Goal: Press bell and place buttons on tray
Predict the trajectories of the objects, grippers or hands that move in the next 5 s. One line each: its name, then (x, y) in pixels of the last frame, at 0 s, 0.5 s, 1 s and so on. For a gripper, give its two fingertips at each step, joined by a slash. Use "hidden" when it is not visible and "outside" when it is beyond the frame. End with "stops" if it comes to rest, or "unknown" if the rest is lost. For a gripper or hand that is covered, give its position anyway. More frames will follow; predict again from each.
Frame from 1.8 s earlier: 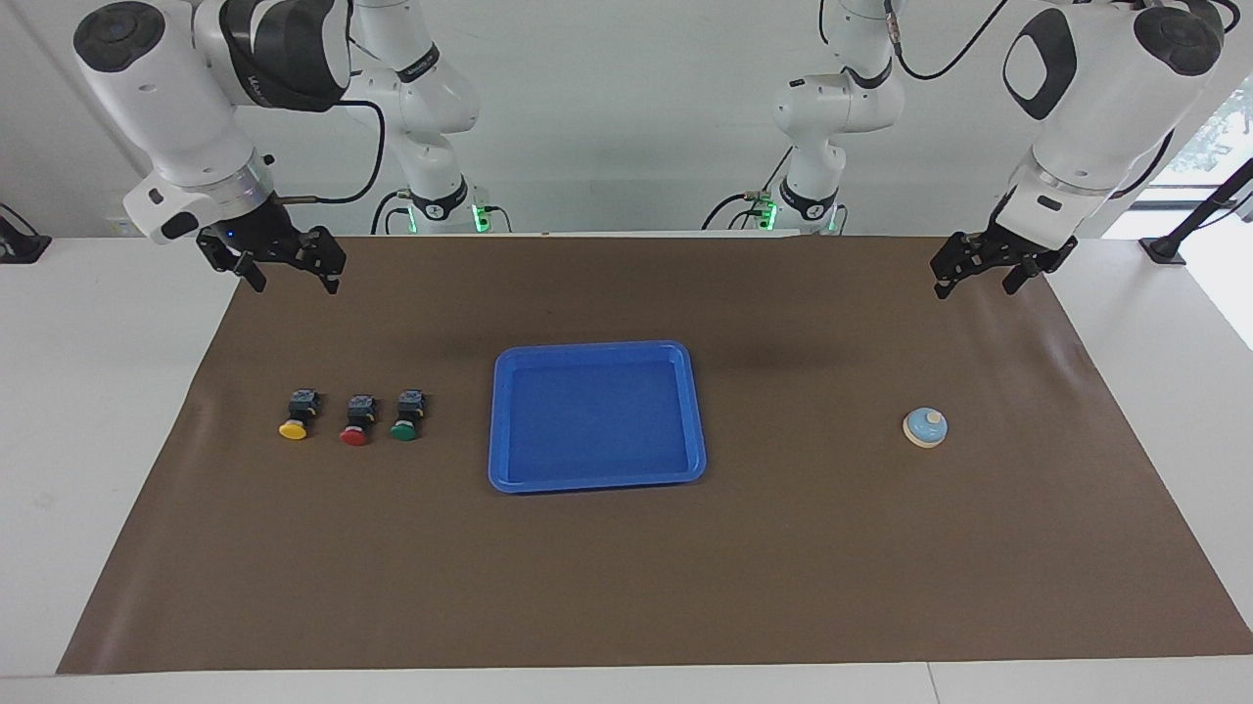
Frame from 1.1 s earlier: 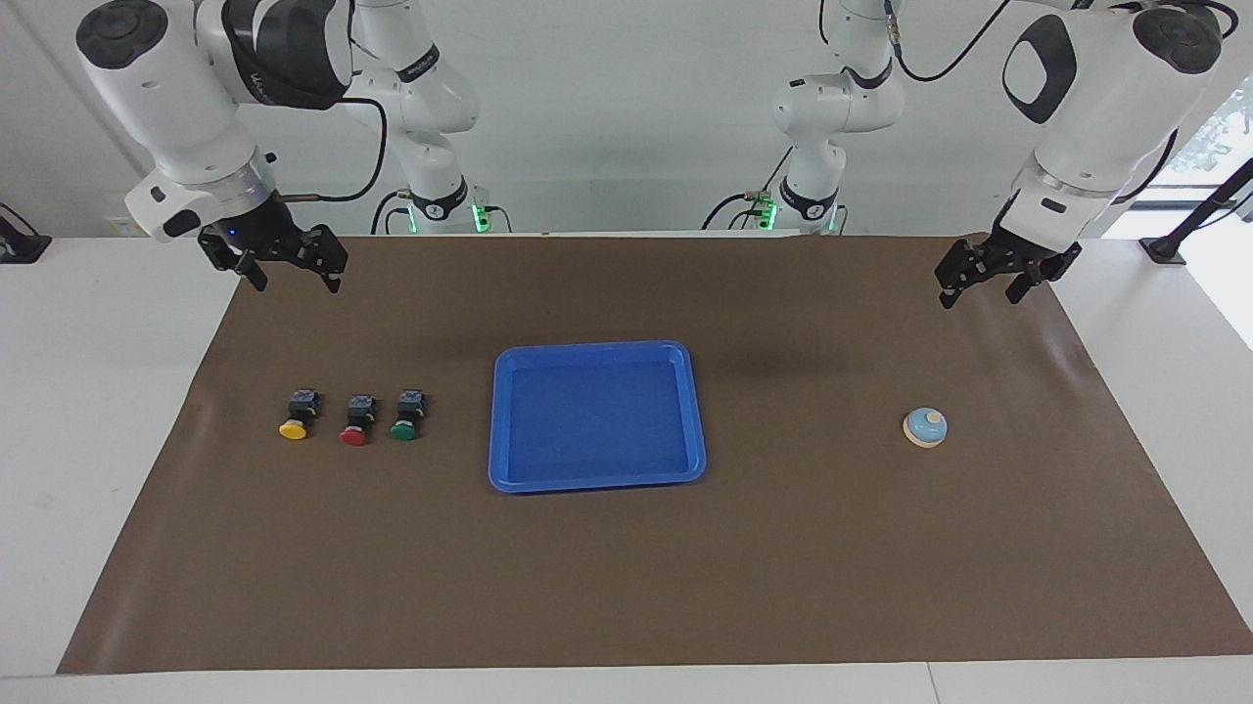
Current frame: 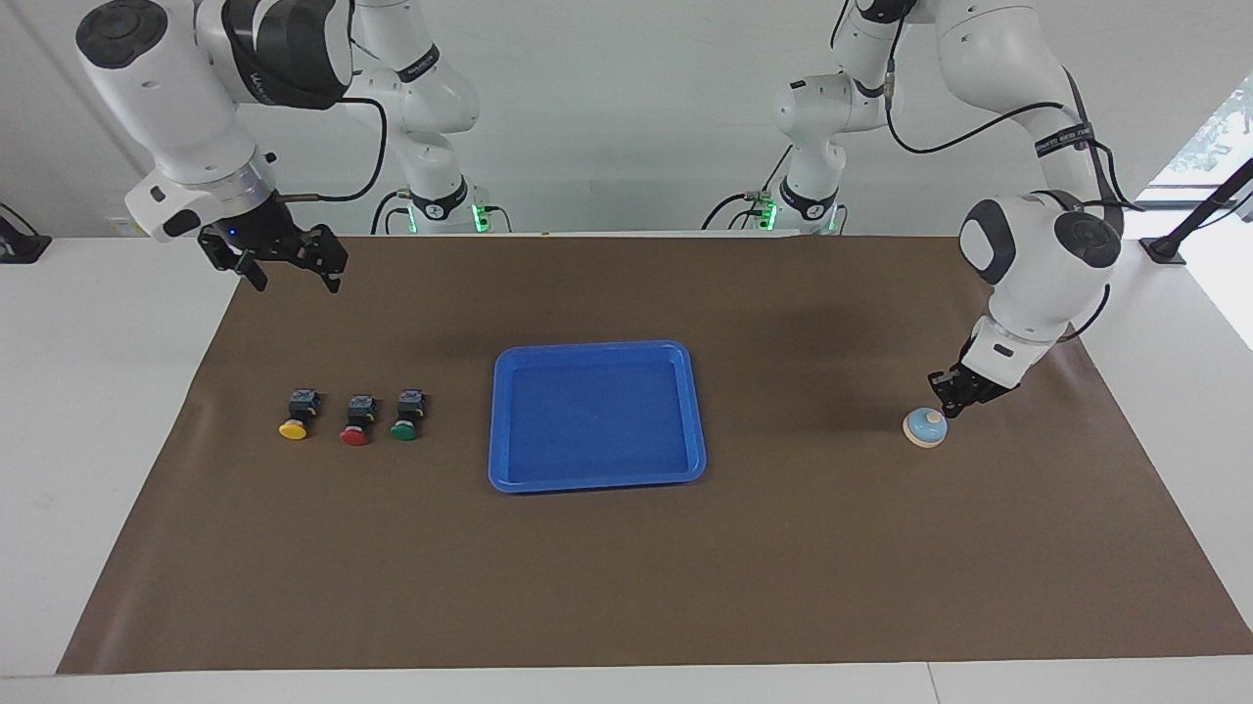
yellow push button: (300, 415) (300, 415) (300, 415) (300, 415) (300, 415) (300, 415) (300, 415) (298, 415) (293, 417) (280, 424) (409, 424)
robot's left gripper: (957, 410)/(957, 410) (940, 415)/(940, 415) (941, 412)/(943, 412) (963, 344)/(1012, 340) (960, 302)/(1020, 297) (953, 297)/(1013, 293) (956, 293)/(1019, 288) (959, 282)/(1023, 277) stops
robot's right gripper: (264, 284)/(332, 286) (264, 284)/(332, 286) (263, 284)/(331, 286) (264, 278)/(331, 281) (271, 301)/(338, 303) (269, 381)/(328, 384) (259, 377)/(312, 382) (262, 390)/(314, 396) (277, 406)/(323, 411) (276, 420)/(301, 420) (395, 423)/(421, 422)

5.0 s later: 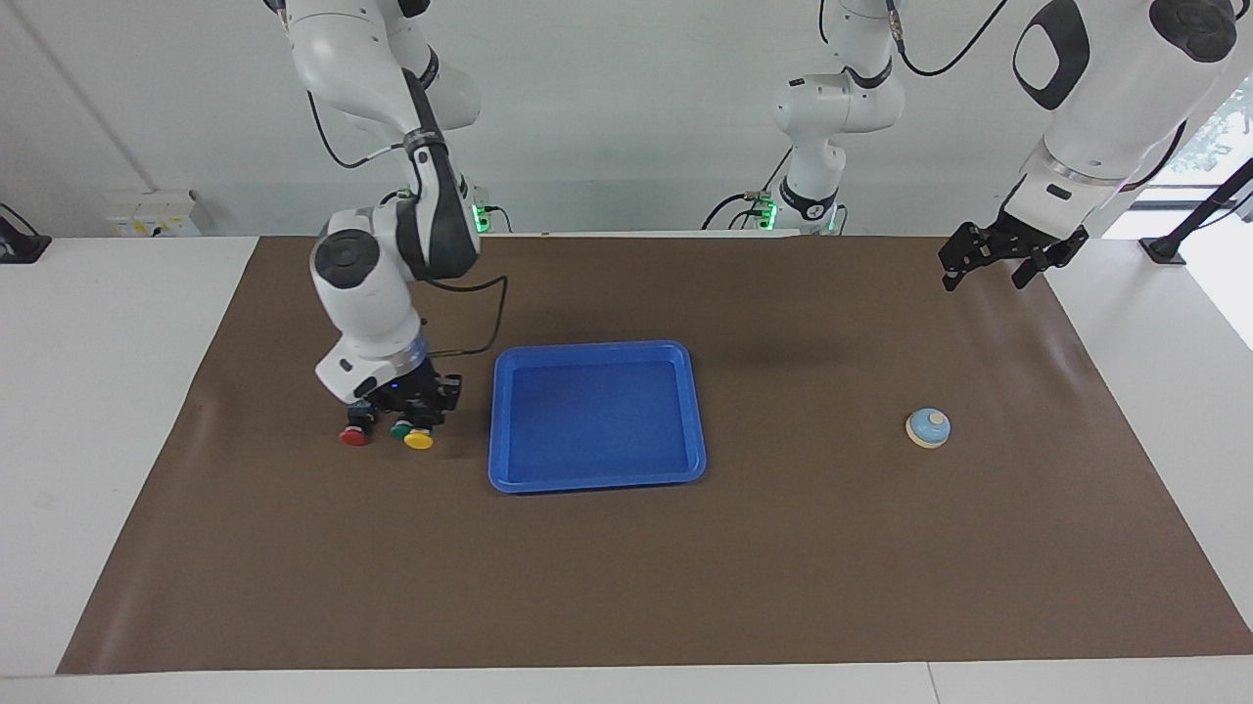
yellow push button: (419, 424) (517, 401) (521, 412) (528, 415) stops
red push button: (358, 420) (358, 420) (358, 420) (358, 420) (358, 420) (358, 420) (358, 420) (358, 420) (358, 420) (406, 419) (477, 416)
robot's right gripper: (412, 420)/(437, 419) (506, 400)/(530, 401) (513, 415)/(537, 416) (522, 413)/(545, 413) (482, 409)/(538, 410) (342, 424)/(402, 425) (313, 420)/(369, 419) (318, 417)/(373, 412) (327, 419)/(380, 413) (354, 426)/(377, 423) (449, 402)/(474, 402)

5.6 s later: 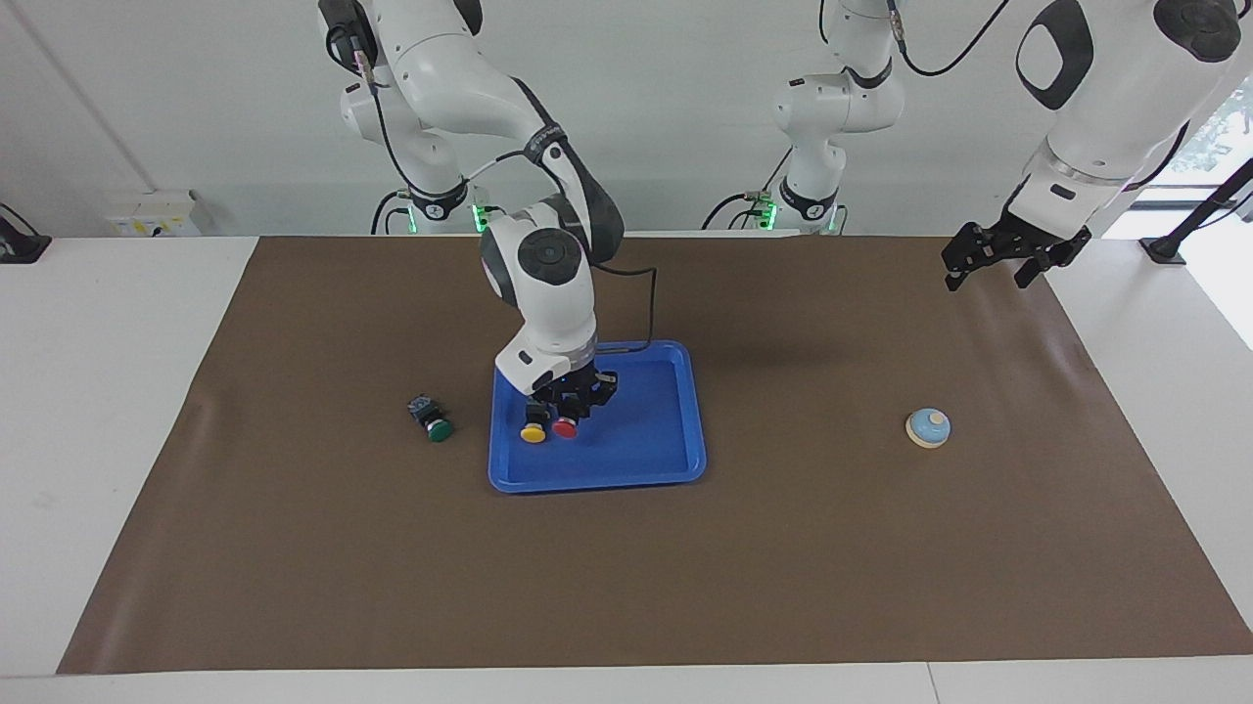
green push button: (431, 418) (431, 418) (431, 418) (431, 418) (431, 418) (431, 418) (431, 418) (430, 416) (540, 400) (611, 419) (636, 429)
robot's right gripper: (562, 412)/(585, 413) (579, 426)/(602, 427) (558, 417)/(602, 420) (433, 429)/(493, 414) (391, 431)/(443, 404) (403, 416)/(452, 391) (413, 416)/(446, 400) (415, 410)/(439, 402) (533, 385)/(558, 384) (616, 411)/(640, 412) (629, 419)/(652, 420)

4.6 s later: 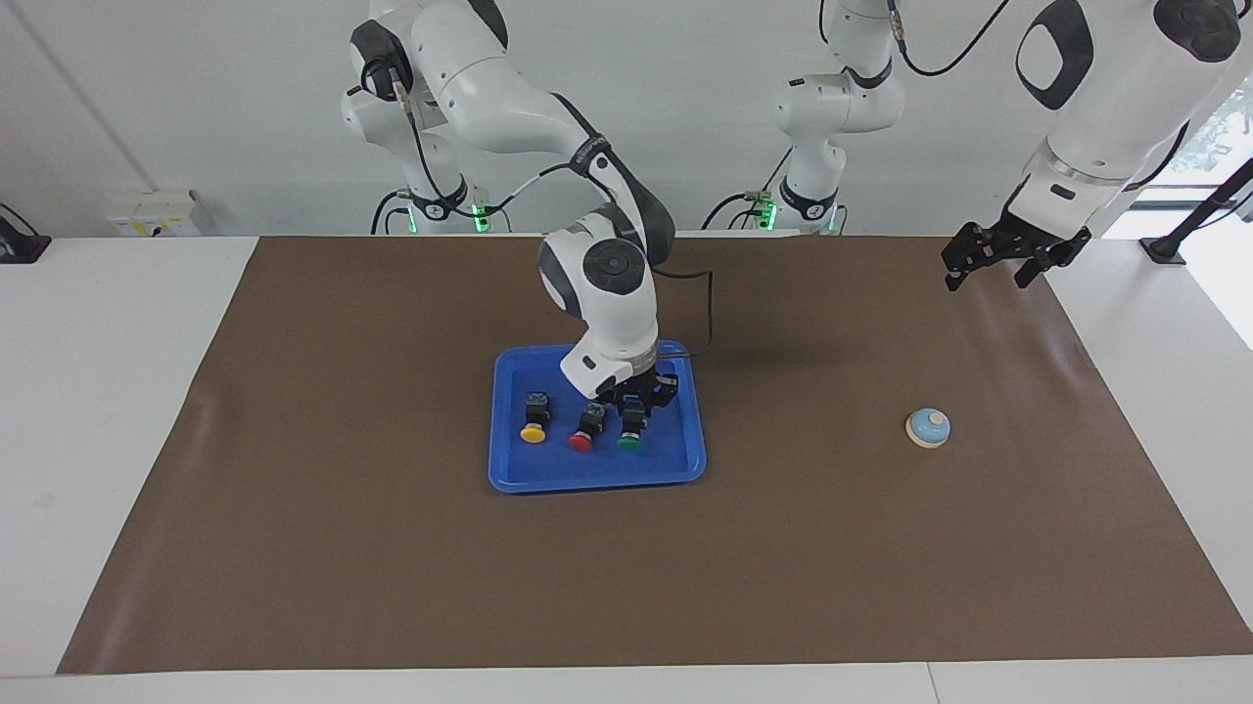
robot's left gripper: (958, 283)/(1022, 278) (958, 283)/(1022, 278) (958, 283)/(1022, 278) (958, 283)/(1022, 278) (958, 283)/(1022, 278) (958, 283)/(1022, 278) (958, 283)/(1022, 278) (966, 298)/(1027, 293) (985, 366)/(987, 366) (972, 421)/(972, 421) (954, 427)/(955, 427)
robot's right gripper: (623, 413)/(647, 414) (627, 421)/(650, 423) (584, 402)/(640, 408) (448, 369)/(515, 367) (357, 320)/(425, 314) (298, 314)/(367, 308) (292, 313)/(361, 308) (282, 292)/(351, 287) stops

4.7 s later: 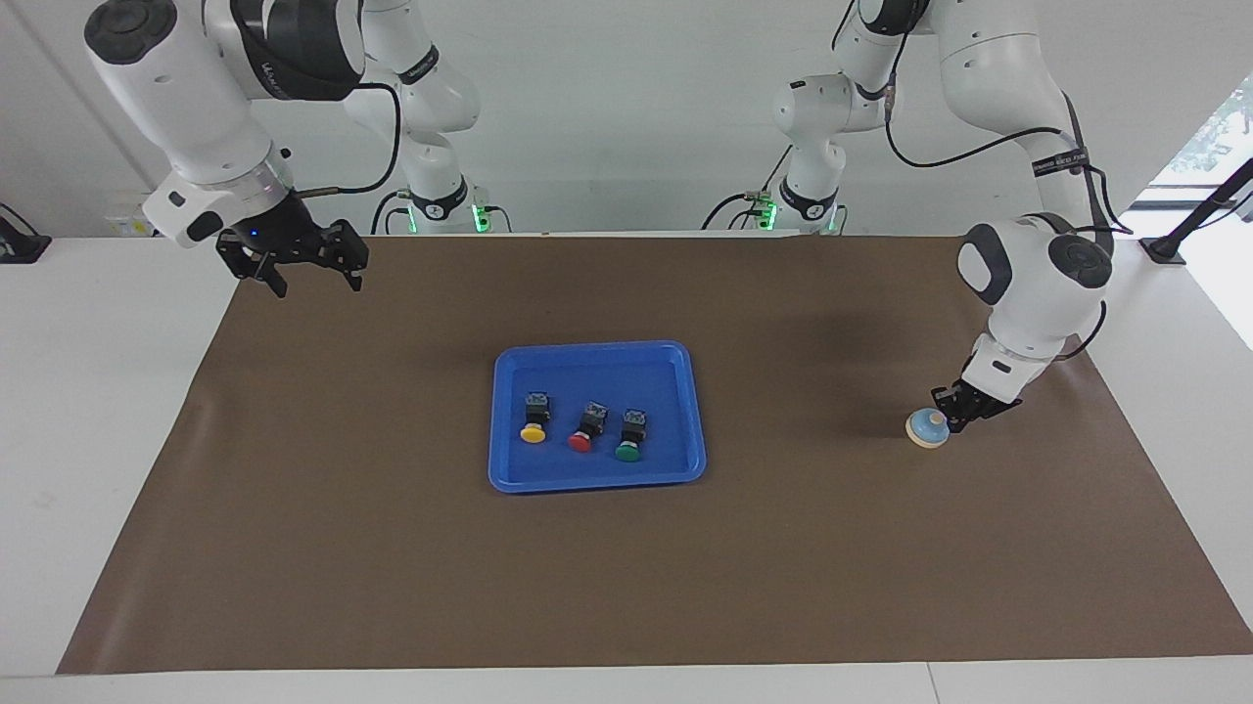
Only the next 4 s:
robot's left gripper: (962, 426)/(962, 426) (958, 424)/(958, 424) (960, 419)/(960, 419) (948, 423)/(951, 422) (974, 336)/(1024, 334) (971, 293)/(1033, 289) (954, 286)/(1016, 282) (959, 272)/(1022, 268) (955, 271)/(1020, 267)

